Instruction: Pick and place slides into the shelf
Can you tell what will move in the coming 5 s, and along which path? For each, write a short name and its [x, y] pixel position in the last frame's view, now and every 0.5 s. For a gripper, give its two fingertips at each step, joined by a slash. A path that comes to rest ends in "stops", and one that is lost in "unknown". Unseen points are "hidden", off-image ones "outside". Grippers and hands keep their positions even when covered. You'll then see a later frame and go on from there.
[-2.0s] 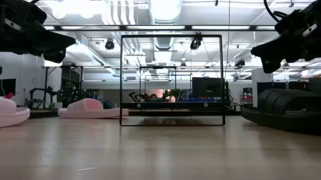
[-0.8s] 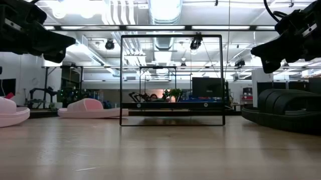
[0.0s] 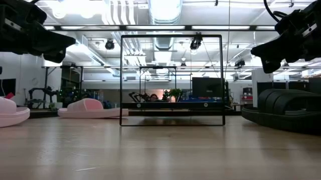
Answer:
robot's left gripper: [72, 43]/[72, 43] [72, 43]/[72, 43] [72, 43]/[72, 43] [72, 43]/[72, 43] [72, 43]/[72, 43] [72, 43]/[72, 43] [72, 43]/[72, 43] [75, 21]/[75, 20] [85, 25]/[83, 19] stops
robot's right gripper: [251, 52]/[251, 52] [251, 52]/[251, 52] [251, 52]/[251, 52] [251, 52]/[251, 52] [251, 52]/[251, 52] [251, 52]/[251, 52] [251, 48]/[250, 49] [249, 24]/[249, 24] [242, 10]/[238, 16] [241, 27]/[237, 33] [253, 59]/[246, 69]

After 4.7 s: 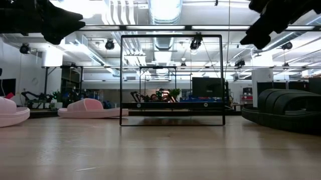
black slide sandal: [290, 111] [290, 111] [290, 111] [290, 111] [290, 111] [290, 110] [270, 89] [251, 69] [231, 48] [195, 25] [165, 7]
robot's left gripper: [86, 26]/[84, 21] [86, 27]/[84, 21] [86, 28]/[84, 23] [86, 28]/[84, 23] [86, 28]/[84, 23] [86, 28]/[84, 23] [86, 28]/[84, 23] [86, 28]/[84, 23] [86, 28]/[84, 24] [91, 13]/[93, 20] [102, 6]/[104, 3]
robot's right gripper: [246, 35]/[240, 44] [258, 68]/[250, 80] [270, 78]/[260, 94] [294, 81]/[285, 101] [296, 88]/[290, 103] [295, 93]/[294, 93] [282, 84]/[282, 84] [255, 65]/[254, 65] [226, 42]/[226, 42] [192, 17]/[192, 17] outside

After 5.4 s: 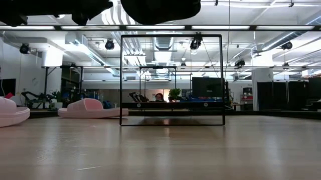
black slide sandal: [160, 6] [160, 6] [160, 5] [160, 5] [161, 6] [161, 5] [161, 5] [160, 4] [153, 3] [140, 4] [124, 4]
robot's left gripper: [111, 2]/outside [118, 2]/outside [120, 1]/outside outside [120, 1]/outside [119, 3]/outside [123, 3]/outside [133, 3]/outside outside [108, 7]/[108, 6] [94, 7]/[94, 6]

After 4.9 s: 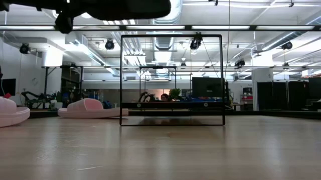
black slide sandal: [128, 5] [110, 0] [117, 1] [116, 2] [118, 2] [119, 1] [121, 0] hidden hidden [149, 1] [152, 0]
robot's left gripper: [97, 5]/[97, 4] outside outside [87, 1]/[86, 0] [87, 6]/[87, 5] [91, 5]/[91, 4] [95, 4]/[95, 3] outside outside outside outside
robot's right gripper: outside outside outside outside outside outside [162, 4]/outside outside outside outside outside

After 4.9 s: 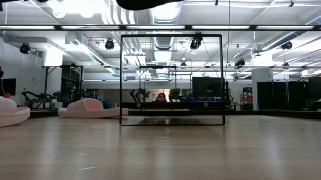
black slide sandal: [151, 0] [152, 0] [152, 0] [151, 0] [147, 2] [150, 5] [160, 5] [172, 2] [178, 2] [179, 1] [181, 0]
robot's left gripper: outside outside outside outside outside [108, 2]/[108, 3] [116, 1]/[115, 2] outside outside outside outside

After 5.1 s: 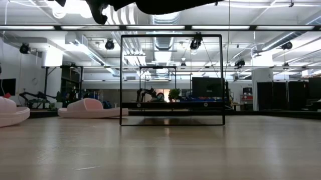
black slide sandal: [182, 0] [185, 0] [187, 4] [182, 27] [177, 50] [178, 67] [179, 72] [177, 74] [176, 78] [177, 81] [177, 82]
robot's right gripper: outside outside outside [159, 24]/[159, 24] [158, 41]/[158, 41] [160, 56]/[160, 56] [161, 59]/[161, 59] [161, 62]/[161, 62] [159, 66]/[158, 66] [160, 69]/[155, 63] [160, 67]/[153, 59]

